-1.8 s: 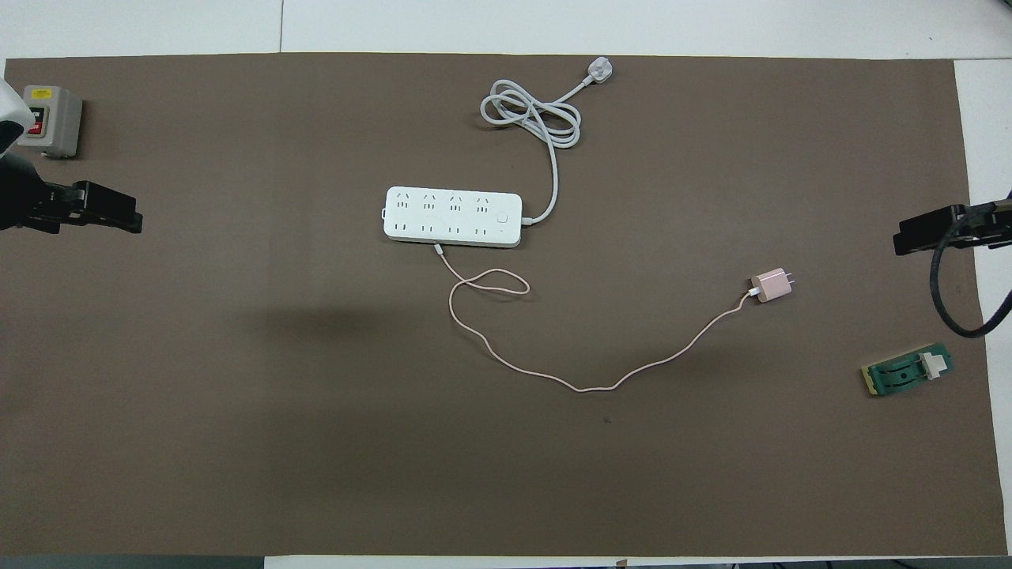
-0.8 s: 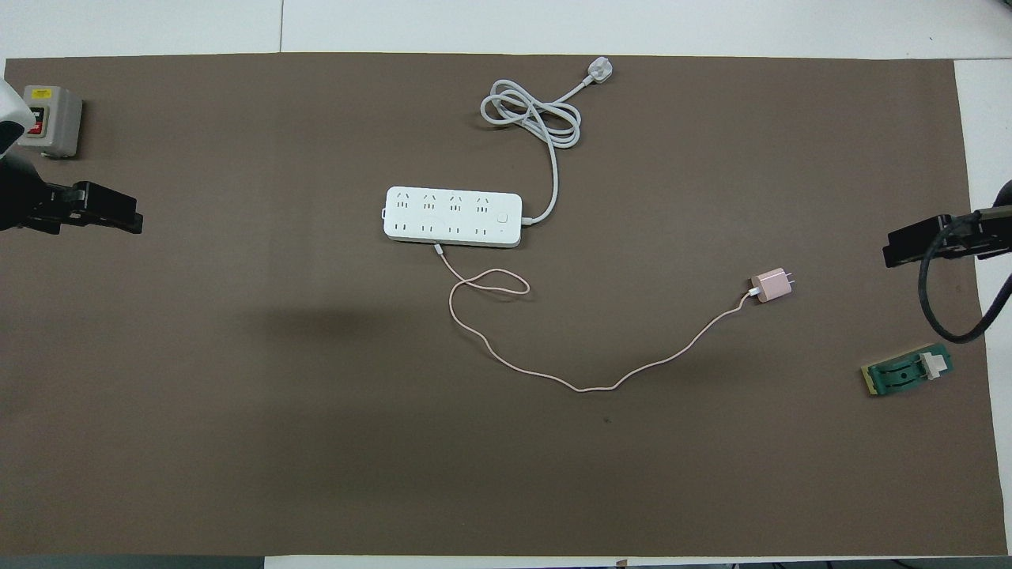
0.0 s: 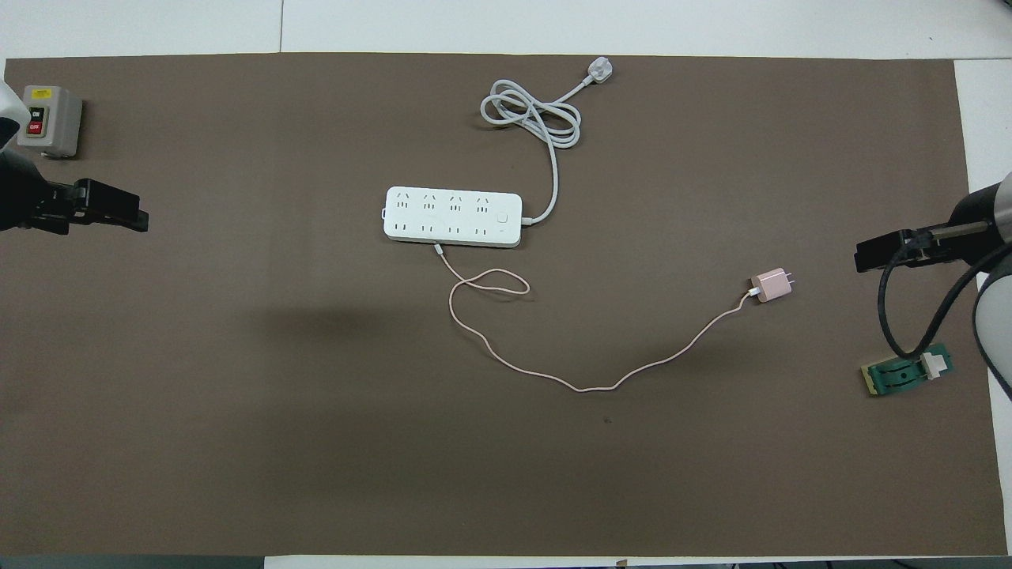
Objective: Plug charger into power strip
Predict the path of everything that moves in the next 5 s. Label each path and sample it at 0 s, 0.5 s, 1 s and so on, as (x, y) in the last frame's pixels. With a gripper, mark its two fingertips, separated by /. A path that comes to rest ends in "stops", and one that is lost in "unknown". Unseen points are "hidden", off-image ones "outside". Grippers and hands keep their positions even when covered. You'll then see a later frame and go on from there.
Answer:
robot's left gripper: (137, 222)/(62, 225) (151, 219)/(79, 226) (191, 213)/(138, 231) (251, 209)/(210, 231) (264, 206)/(237, 223) (282, 178)/(274, 206) (298, 164)/(301, 194) (322, 158)/(331, 188) (335, 158)/(350, 186) (334, 175)/(352, 198) (336, 199)/(355, 218)
robot's right gripper: (944, 251)/(863, 260) (944, 277)/(864, 271) (921, 287)/(851, 254) (877, 294)/(823, 246) (840, 270)/(817, 209) (835, 274)/(810, 216) (807, 291)/(774, 242) (796, 284)/(771, 231) (796, 294)/(775, 241) (795, 294)/(775, 242) (788, 302)/(767, 252)

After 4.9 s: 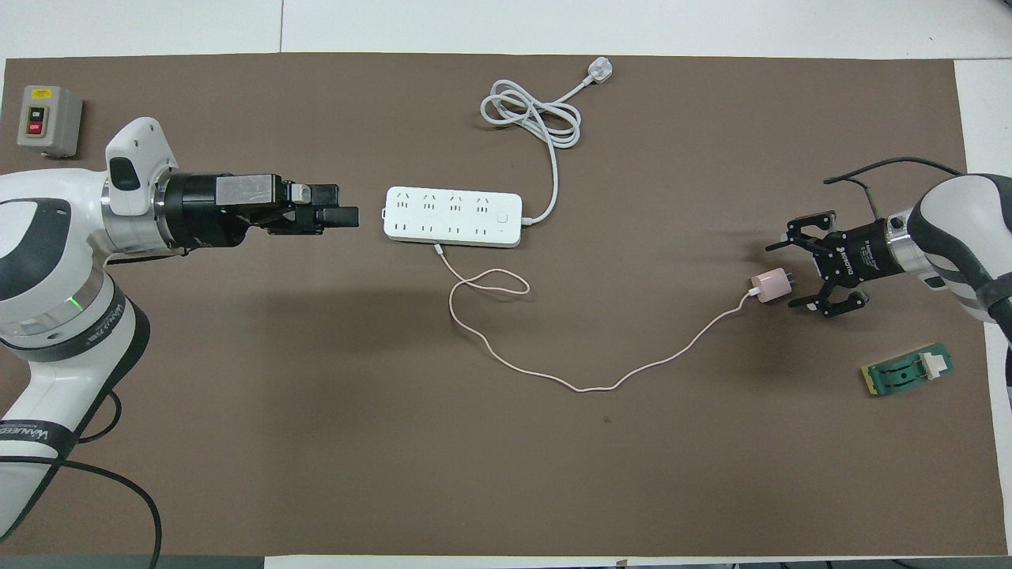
pink charger: (772, 284) (772, 284) (772, 284) (772, 284) (773, 287) (773, 289) (771, 288) (764, 270) (712, 233) (614, 213) (520, 211)
robot's left gripper: (336, 196)/(355, 215) (347, 220)/(370, 239) (377, 247)/(396, 263) (393, 257)/(410, 269) (404, 256)/(419, 267) (410, 250)/(424, 260) (410, 252)/(424, 259) (410, 252)/(424, 259) (403, 246)/(419, 257) (392, 234)/(411, 248) (387, 231)/(407, 245)
robot's right gripper: (789, 301)/(767, 251) (789, 306)/(767, 255) (793, 307)/(771, 256) (790, 310)/(768, 260) (784, 307)/(767, 270) (780, 300)/(768, 274) (776, 302)/(764, 276) (776, 286)/(766, 258) (717, 249)/(708, 216) (622, 233)/(615, 197) (509, 241)/(505, 203)

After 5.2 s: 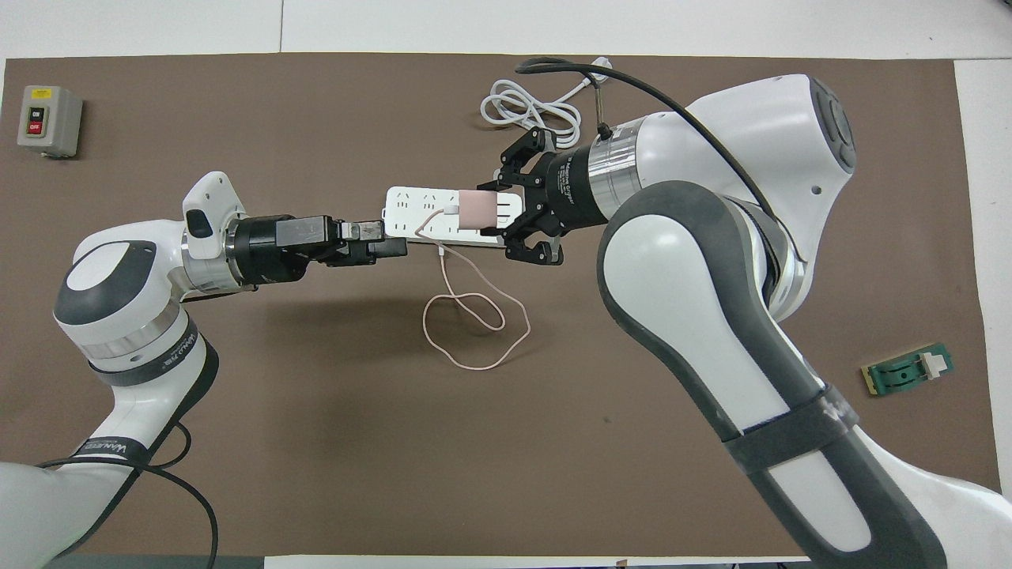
pink charger: (478, 210) (447, 207) (438, 219) (438, 250) (441, 251) stops
robot's left gripper: (382, 229)/(403, 243) (372, 222)/(396, 242) (368, 222)/(393, 242) (366, 213)/(388, 235) (366, 209)/(385, 231) (383, 216)/(398, 237) (403, 224)/(414, 243) (419, 230)/(426, 247) (432, 241)/(437, 256) stops
robot's right gripper: (486, 233)/(483, 194) (454, 229)/(453, 191) (445, 241)/(442, 203) (448, 271)/(444, 234) (451, 273)/(447, 236) stops

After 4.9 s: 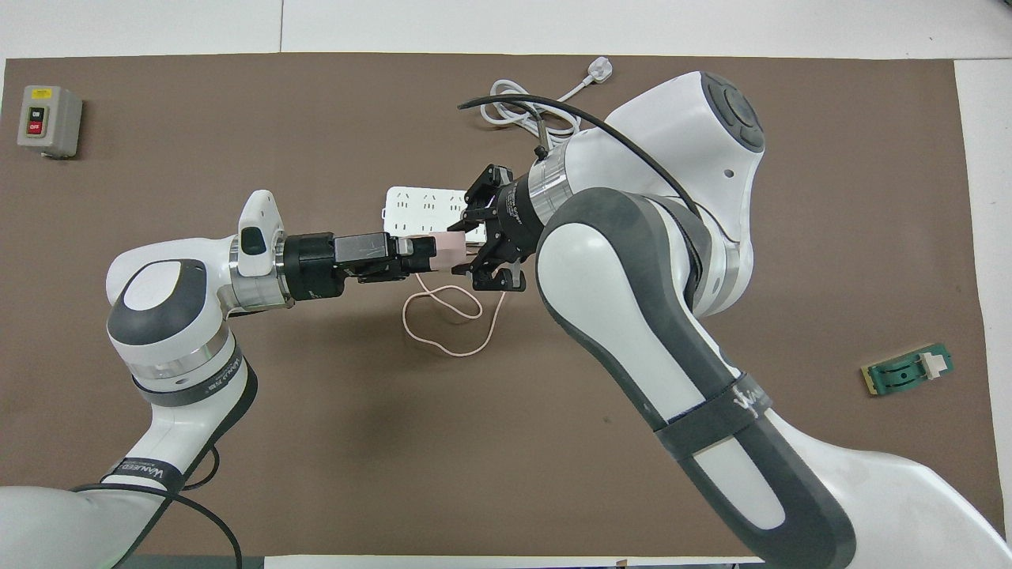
pink charger: (448, 250) (449, 248) (449, 248) (449, 248) (449, 247) (448, 245) (447, 241) (428, 227) (390, 201) (354, 193) (284, 217)
robot's left gripper: (434, 244)/(437, 258) (440, 245)/(442, 259) (444, 245)/(446, 258) (451, 245)/(451, 254) (454, 246)/(454, 251) (454, 246)/(454, 251) (454, 244)/(454, 248) (430, 222)/(431, 227) (391, 197)/(391, 204) (355, 195)/(350, 206) (293, 216)/(278, 227)
robot's right gripper: (457, 270)/(453, 234) (458, 270)/(454, 234) (458, 270)/(454, 234) (458, 270)/(454, 234) (458, 268)/(455, 232) (458, 268)/(455, 232) (464, 278)/(458, 226) (505, 281)/(495, 213) (574, 258)/(560, 190) (674, 230)/(639, 170) (769, 231)/(716, 184)

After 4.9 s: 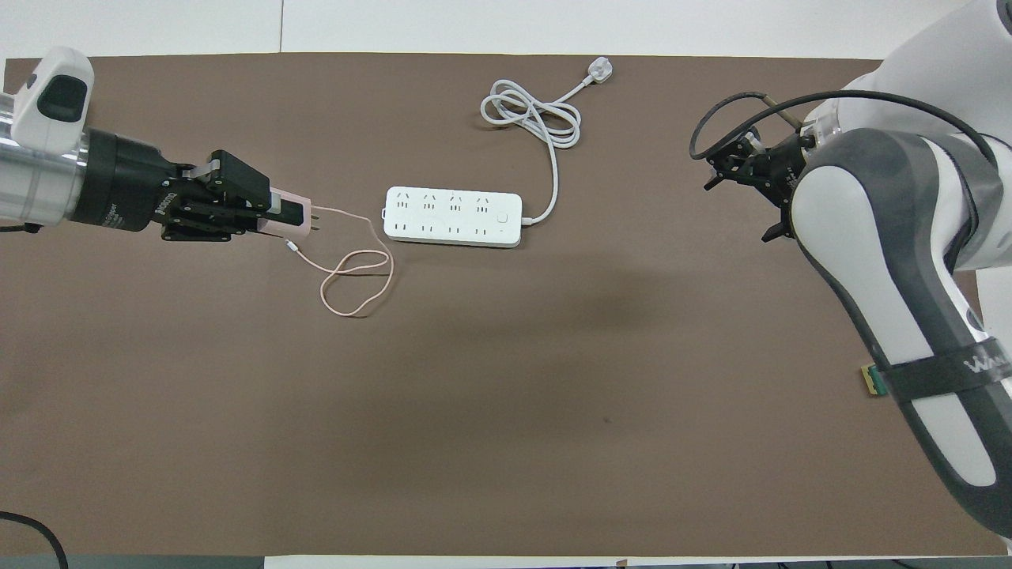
pink charger: (288, 213) (249, 242) (193, 238) (175, 237) (161, 226) (155, 227) (149, 236) (141, 240) (123, 245) (123, 245) (169, 224)
robot's left gripper: (300, 213)/(286, 225) (253, 243)/(231, 252) (205, 247)/(179, 249) (190, 246)/(164, 246) (174, 235)/(147, 234) (169, 238)/(142, 237) (162, 247)/(135, 246) (149, 249)/(121, 247) (132, 258)/(102, 257) (146, 239)/(117, 246) (191, 222)/(170, 240)
robot's right gripper: (764, 231)/(711, 184) (801, 228)/(737, 197) (793, 225)/(725, 203) (816, 216)/(744, 198) (870, 229)/(792, 223) (906, 238)/(825, 239) (921, 232)/(838, 239) (931, 230)/(847, 237) (966, 231)/(882, 235) (999, 235)/(914, 237) (1002, 236)/(918, 237)

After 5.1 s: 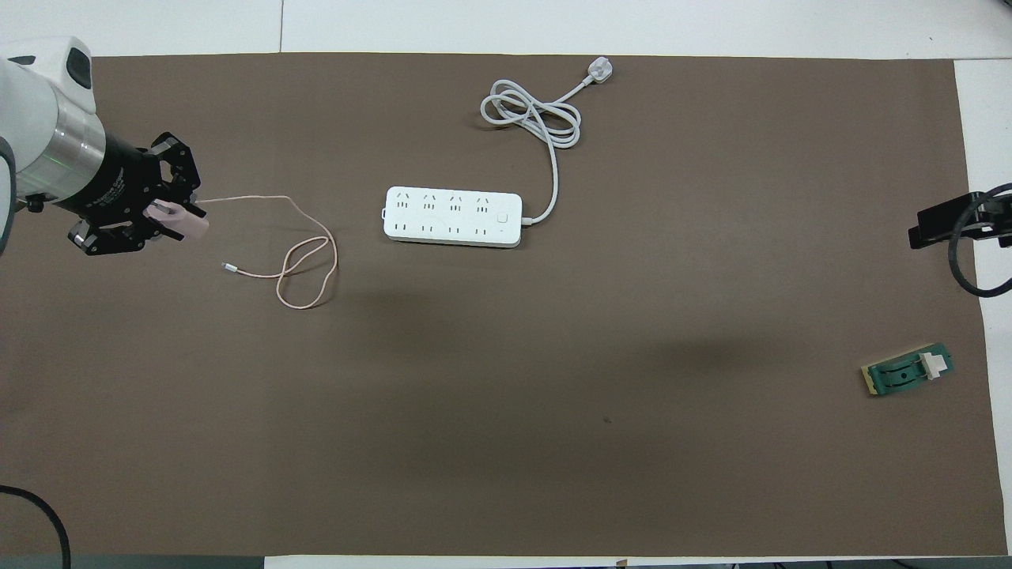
pink charger: (179, 220) (211, 205) (303, 193) (353, 197) (385, 199) (397, 206) (398, 219) stops
robot's left gripper: (193, 214)/(174, 234) (228, 198)/(219, 220) (302, 185)/(296, 206) (374, 186)/(371, 205) (389, 192)/(386, 211) (402, 196)/(399, 215) (400, 210)/(398, 228) stops

